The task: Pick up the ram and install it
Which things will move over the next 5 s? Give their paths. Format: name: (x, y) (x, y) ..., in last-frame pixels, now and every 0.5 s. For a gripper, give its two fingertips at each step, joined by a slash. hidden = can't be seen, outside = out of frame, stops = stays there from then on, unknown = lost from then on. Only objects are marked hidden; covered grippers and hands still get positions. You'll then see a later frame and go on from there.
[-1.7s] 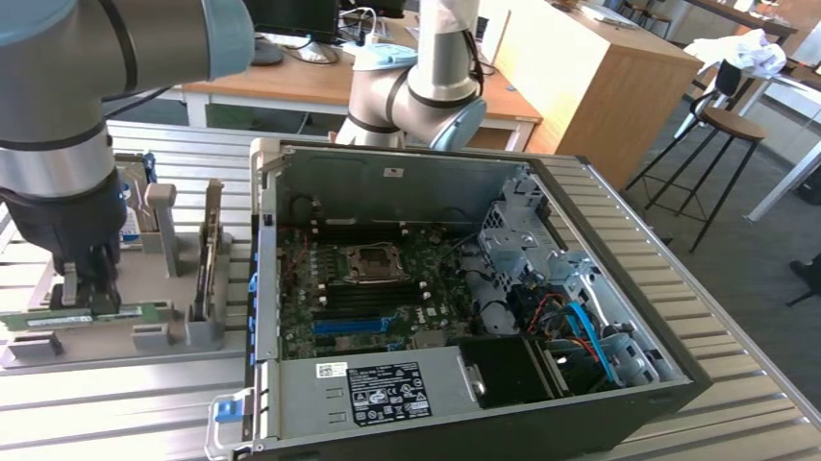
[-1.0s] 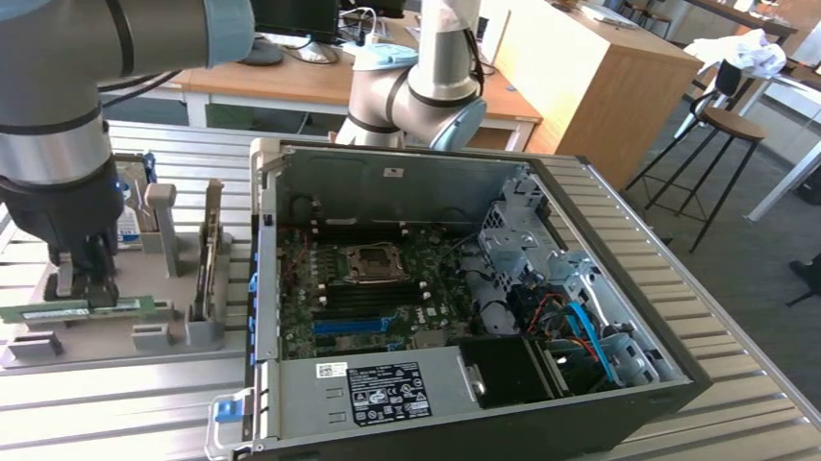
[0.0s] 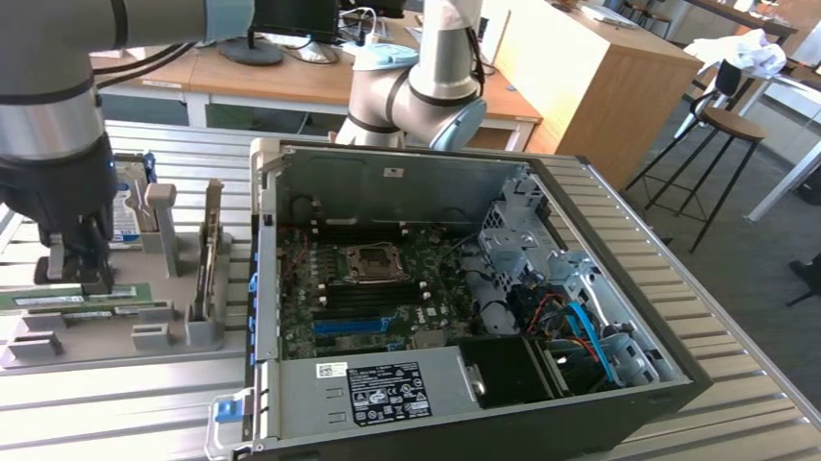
green RAM stick: (67, 296) (64, 289) (62, 282) (60, 274) (57, 265) (55, 258) (53, 251) (50, 244) (47, 236) (45, 229) (42, 221)
gripper: (100, 290)/(100, 291) (98, 284)/(98, 285) (96, 277)/(95, 278) (93, 269)/(93, 270) (90, 261)/(90, 262) (87, 253)/(87, 254) (85, 245)/(84, 247) (82, 237)/(81, 238) (79, 229)/(79, 231) (76, 221)/(76, 222) (74, 213)/(73, 214)

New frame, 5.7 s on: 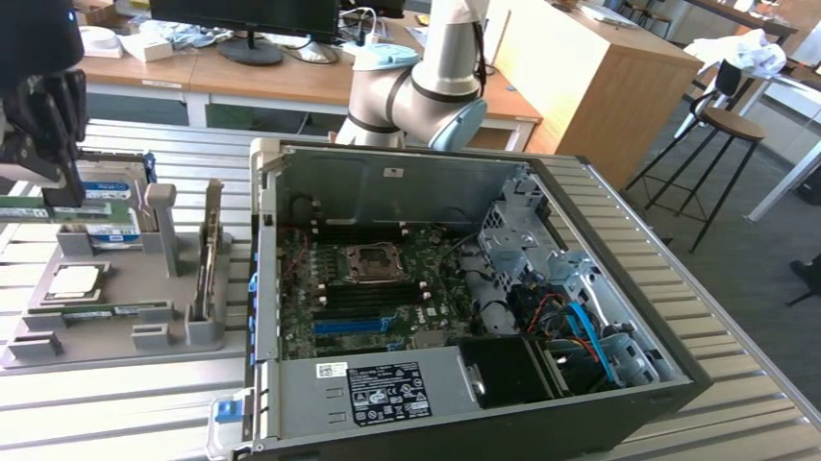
green RAM stick: (39, 210) (36, 202) (33, 195) (30, 188) (29, 187) (31, 187) (38, 187) (46, 187) (57, 187) (72, 187) (86, 187)
gripper: (70, 202)/(69, 203) (67, 194)/(67, 195) (65, 187)/(64, 188) (62, 179)/(62, 180) (62, 178)/(61, 179) (62, 178)/(62, 179) (69, 179)/(68, 180) (81, 179)/(81, 180) (95, 179)/(95, 180) (110, 180)/(109, 181) (124, 180)/(124, 181)

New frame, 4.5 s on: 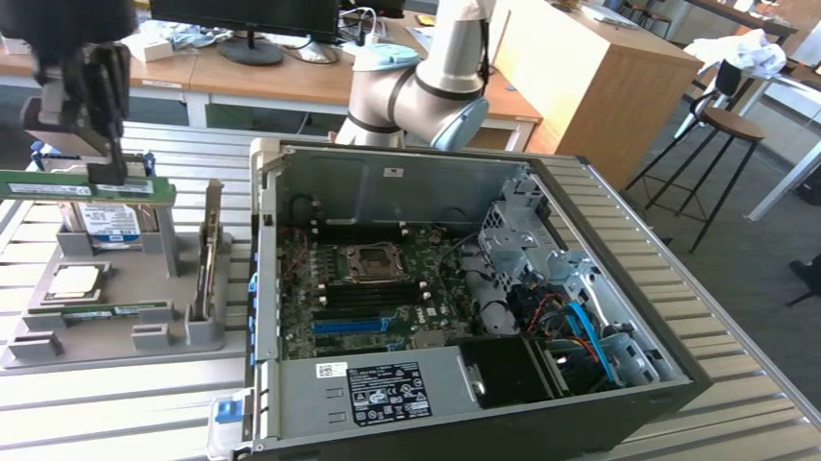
green RAM stick: (72, 187) (86, 187) (102, 188) (122, 188) (138, 188) (158, 188) (178, 189) (195, 189) (211, 190) (232, 190) (250, 190)
gripper: (110, 180)/(109, 181) (124, 180)/(124, 181) (140, 181)/(140, 182) (157, 181)/(157, 182) (174, 182)/(174, 183) (190, 182)/(190, 183) (207, 182)/(206, 183) (224, 182)/(224, 183) (241, 183)/(241, 184) (259, 183)/(259, 184) (277, 184)/(277, 185)

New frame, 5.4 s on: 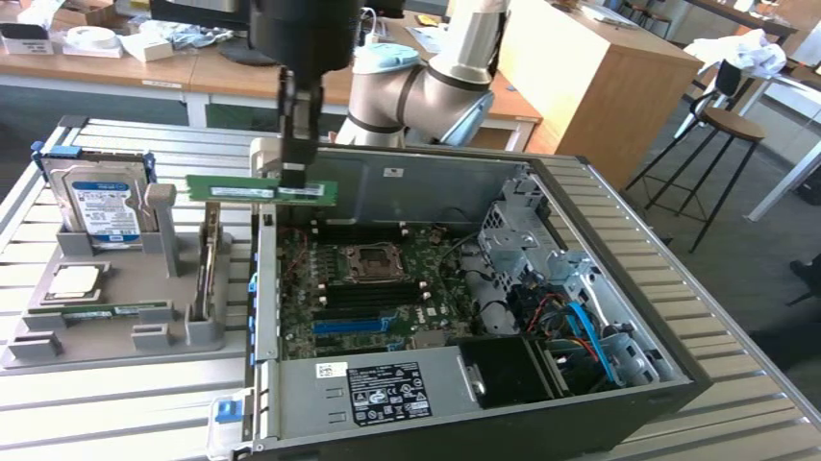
green RAM stick: (263, 191) (283, 191) (303, 191) (322, 192) (339, 192) (354, 192) (369, 193) (382, 193) (392, 194) (401, 194) (411, 195)
gripper: (292, 184)/(292, 185) (309, 184)/(309, 185) (328, 185)/(328, 186) (345, 185)/(346, 186) (364, 186)/(364, 187) (381, 186)/(381, 187) (397, 187)/(397, 188) (411, 187)/(412, 188) (425, 188)/(426, 188) (438, 188)/(438, 189) (441, 188)/(442, 189)

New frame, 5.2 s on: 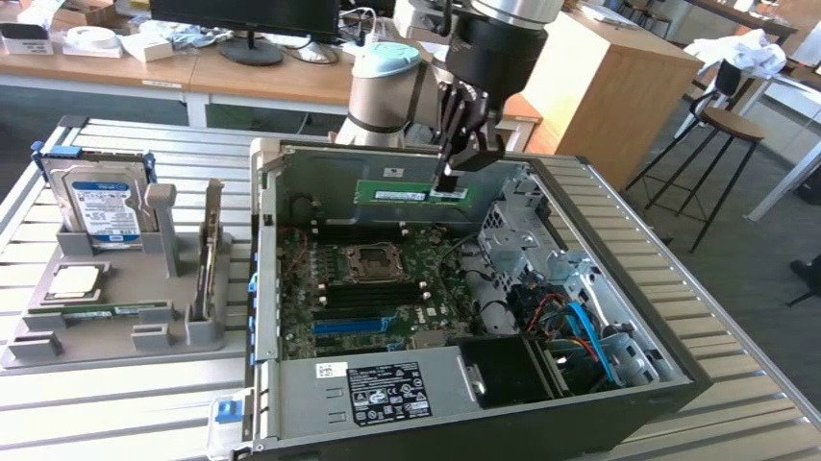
green RAM stick: (414, 195) (413, 200) (411, 209) (407, 222) (405, 222) (404, 220) (402, 218) stops
gripper: (441, 188)/(442, 189) (440, 193)/(440, 193) (438, 199)/(438, 200) (431, 219)/(431, 220) (431, 219)/(431, 220) (429, 217)/(430, 218) (426, 214)/(426, 215) (423, 211)/(423, 212) stops

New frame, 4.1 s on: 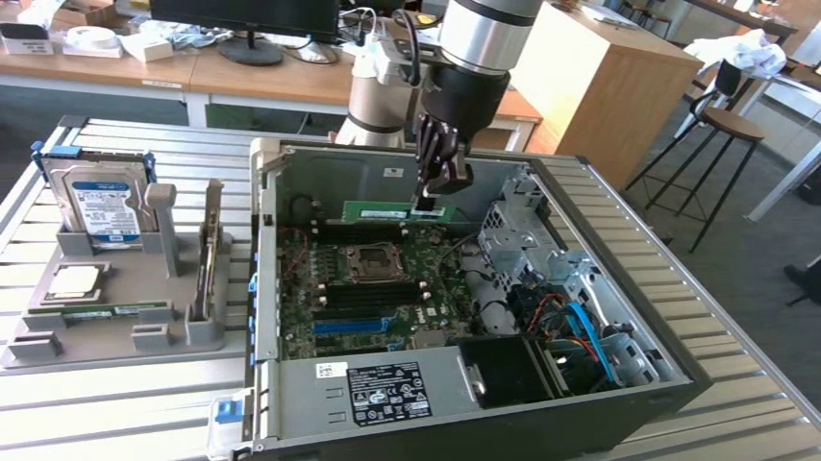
green RAM stick: (399, 213) (398, 215) (397, 217) (397, 219) (396, 221) (395, 222) (395, 222) (394, 225) (393, 229) (392, 234) (391, 238)
gripper: (421, 208)/(421, 208) (421, 208)/(421, 209) (420, 212)/(420, 213) (419, 216)/(419, 217) (419, 216)/(419, 217) (419, 216)/(419, 217) (418, 217)/(419, 218) (417, 220)/(417, 221) (416, 224)/(416, 225) (415, 229)/(415, 230) (413, 234)/(413, 235)

